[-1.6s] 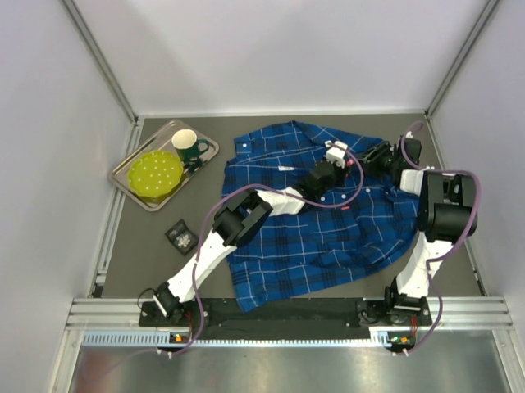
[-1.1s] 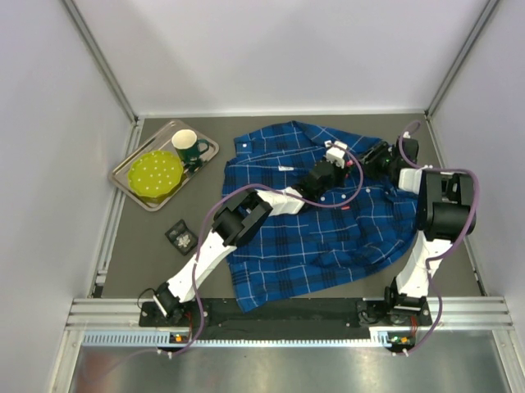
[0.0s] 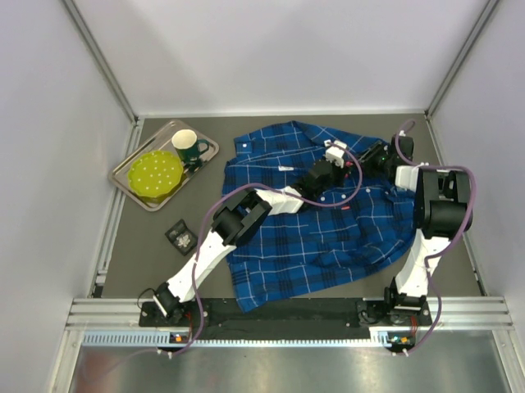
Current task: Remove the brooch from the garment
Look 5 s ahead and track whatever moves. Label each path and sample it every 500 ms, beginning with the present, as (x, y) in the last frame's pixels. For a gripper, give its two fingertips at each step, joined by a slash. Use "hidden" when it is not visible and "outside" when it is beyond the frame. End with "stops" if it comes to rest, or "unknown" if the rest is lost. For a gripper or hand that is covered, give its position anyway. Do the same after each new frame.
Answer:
left gripper: (348, 173)/(345, 166) (345, 173)/(343, 166) (342, 173)/(341, 166) (334, 172)/(333, 166) (341, 173)/(340, 167) (348, 174)/(346, 168) stops

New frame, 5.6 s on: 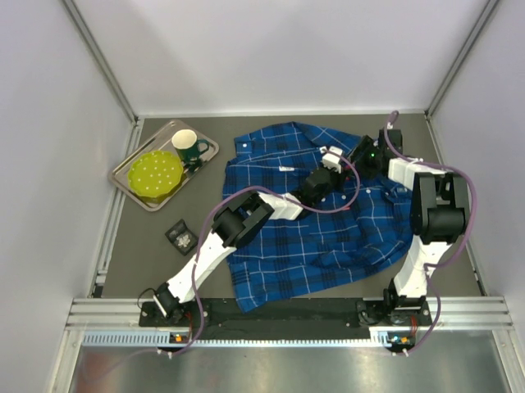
left gripper: (348, 176)/(345, 171) (348, 176)/(345, 171) (349, 177)/(346, 172) (349, 177)/(347, 172) (349, 176)/(347, 172) (348, 174)/(346, 170) (346, 172)/(345, 168) (342, 173)/(341, 169) (336, 174)/(336, 170) (346, 176)/(346, 171) (349, 180)/(348, 175)
right gripper: (348, 160)/(354, 171) (348, 161)/(353, 171) (350, 165)/(353, 172) (351, 167)/(354, 172) (351, 167)/(354, 172) (352, 167)/(355, 172) (352, 166)/(356, 171) (347, 166)/(352, 173) (350, 165)/(356, 175) (358, 163)/(363, 173) (360, 167)/(366, 179)

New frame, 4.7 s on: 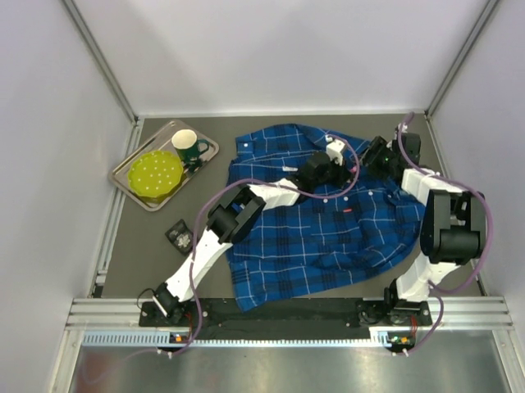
pink flower brooch: (351, 173) (354, 175) (353, 176) (352, 177) (351, 173) (358, 170) (353, 168) (349, 172) (327, 182) (316, 191) (316, 192)
left gripper: (352, 177)/(351, 172) (347, 182)/(346, 177) (339, 177)/(338, 174) (337, 177)/(335, 174) (337, 177)/(335, 174) (336, 176)/(335, 172) (336, 175)/(335, 172) (331, 178)/(329, 174) (309, 188)/(311, 178) (312, 212)/(312, 189) (311, 208)/(312, 190)
right gripper: (360, 161)/(365, 172) (360, 170)/(367, 182) (350, 174)/(357, 183) (348, 176)/(353, 182) (349, 174)/(353, 179) (360, 171)/(362, 175) (353, 170)/(356, 174) (350, 173)/(353, 177) (327, 184)/(329, 189) (319, 190)/(322, 196) (317, 187)/(322, 195)

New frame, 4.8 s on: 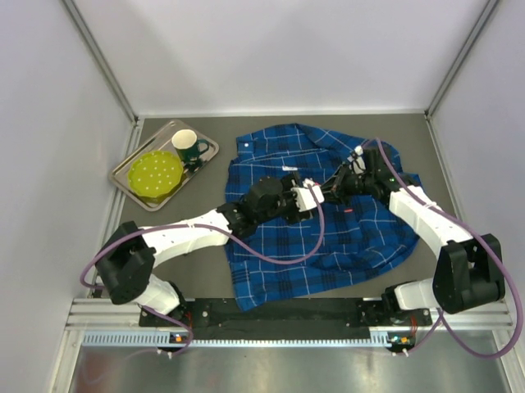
pink flower brooch: (316, 192) hidden hidden (294, 208) (293, 215) (293, 216) (293, 214) (293, 215) (290, 218) (288, 217) (279, 222)
left gripper: (313, 211)/(314, 189) (309, 203)/(309, 190) (304, 197)/(304, 192) (286, 211)/(287, 208) (288, 219)/(289, 216) (289, 221)/(290, 217) (289, 219)/(290, 215) (289, 219)/(289, 216) (286, 221)/(287, 218) (284, 220)/(285, 217) (282, 216)/(285, 213)
right gripper: (319, 189)/(322, 196) (316, 184)/(322, 193) (314, 180)/(323, 188) (306, 207)/(310, 211) (297, 213)/(300, 216) (293, 215)/(296, 218) (291, 216)/(294, 220) (292, 216)/(295, 220) (293, 216)/(296, 220) (292, 217)/(294, 220) (286, 222)/(288, 226)

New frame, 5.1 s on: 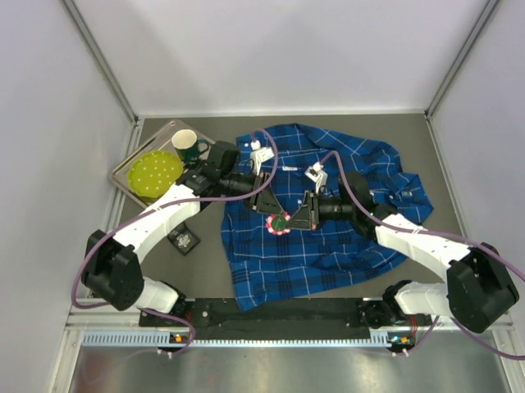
pink flower brooch: (278, 223) (279, 219) (280, 217) (280, 215) (280, 213) (279, 207) (278, 204) (277, 204) stops
left gripper: (281, 215)/(285, 212) (274, 203)/(277, 199) (272, 211)/(274, 207) (274, 214)/(274, 210) (275, 213)/(275, 210) (272, 209)/(273, 205) (271, 206)/(271, 202) (270, 206)/(270, 202) stops
right gripper: (285, 223)/(287, 227) (287, 220)/(289, 224) (287, 218)/(290, 222) (287, 217)/(289, 220) (286, 215)/(289, 219) (282, 216)/(285, 220) (277, 220)/(280, 224) (276, 220)/(279, 223) (276, 217)/(279, 221) (276, 214)/(279, 218) (278, 211)/(280, 215)

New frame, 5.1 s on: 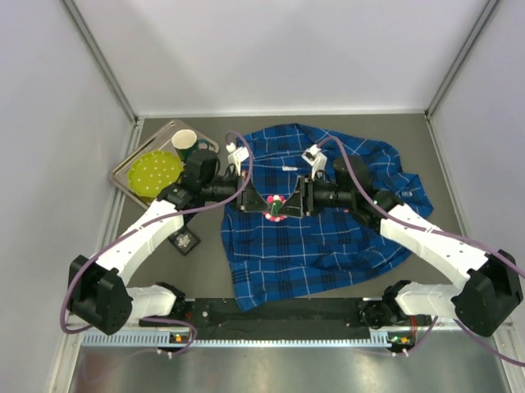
pink flower brooch: (276, 208) (276, 208) (274, 209) (267, 212) stops

